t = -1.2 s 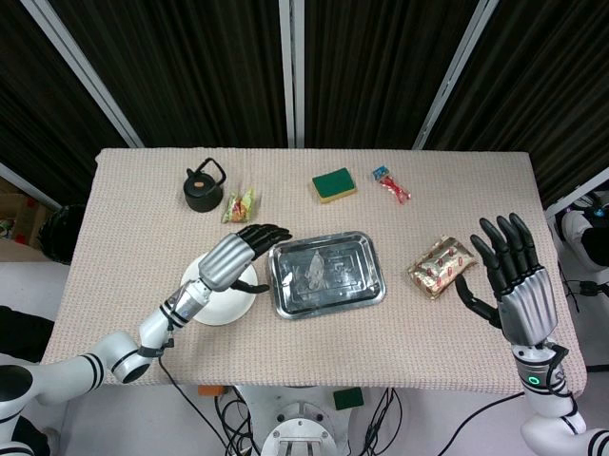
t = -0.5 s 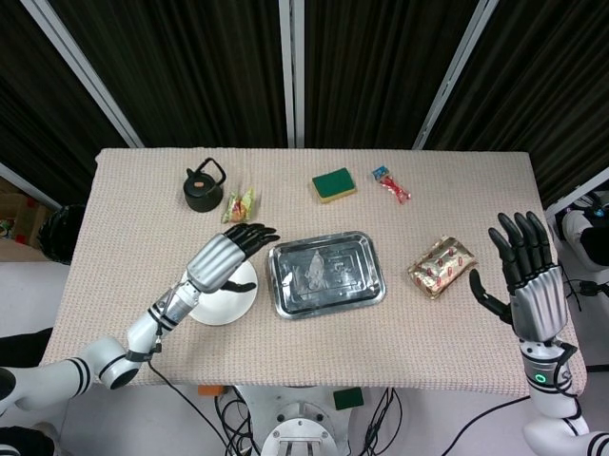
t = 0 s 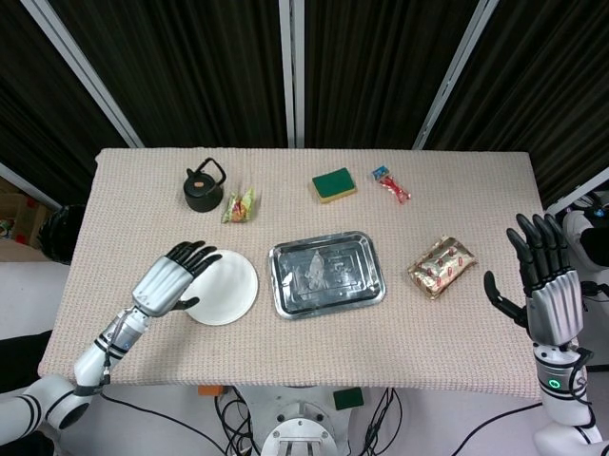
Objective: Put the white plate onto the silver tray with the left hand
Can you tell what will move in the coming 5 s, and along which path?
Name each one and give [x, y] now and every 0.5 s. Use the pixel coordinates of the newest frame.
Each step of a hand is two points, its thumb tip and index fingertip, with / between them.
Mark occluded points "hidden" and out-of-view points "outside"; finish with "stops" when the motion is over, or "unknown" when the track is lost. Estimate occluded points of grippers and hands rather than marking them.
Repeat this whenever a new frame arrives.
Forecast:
white round plate: [219, 287] [219, 287] [219, 287] [221, 286] [225, 282] [224, 277] [216, 273] [215, 256] [279, 257] [321, 266] [333, 266]
left robot hand: [198, 299]/[221, 256] [181, 304]/[202, 262] [175, 306]/[195, 264] [189, 306]/[208, 267] [198, 303]/[216, 272] [200, 295]/[213, 277] [193, 287]/[203, 272] [190, 273]/[200, 254] [253, 270]/[265, 254] [301, 269]/[310, 260] [314, 265]/[321, 260]
right robot hand: [488, 273]/[509, 229] [491, 276]/[514, 232] [482, 278]/[502, 235] [482, 278]/[501, 235] [482, 278]/[501, 234] [484, 276]/[503, 233] [486, 276]/[505, 233] [485, 277]/[505, 233] [492, 277]/[514, 232] [501, 275]/[527, 230] [503, 274]/[528, 228]

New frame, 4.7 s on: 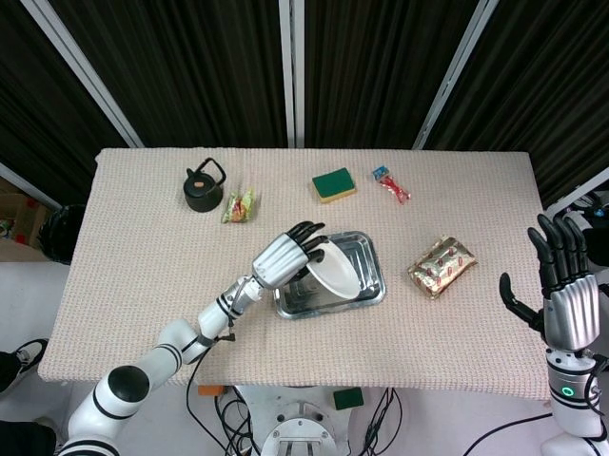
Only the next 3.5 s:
white round plate: [329, 267] [335, 266] [325, 267] [319, 272] stops
left robot hand: [312, 266]/[320, 260] [316, 265]/[322, 260] [304, 273]/[324, 253] [296, 279]/[322, 249] [287, 277]/[318, 242] [274, 270]/[306, 232] [227, 264]/[247, 217] [171, 263]/[173, 205]
right robot hand: [504, 275]/[530, 229] [502, 274]/[527, 228] [502, 273]/[526, 227] [500, 274]/[523, 228] [498, 274]/[520, 228] [496, 274]/[519, 228] [503, 278]/[522, 232] [514, 282]/[528, 236]

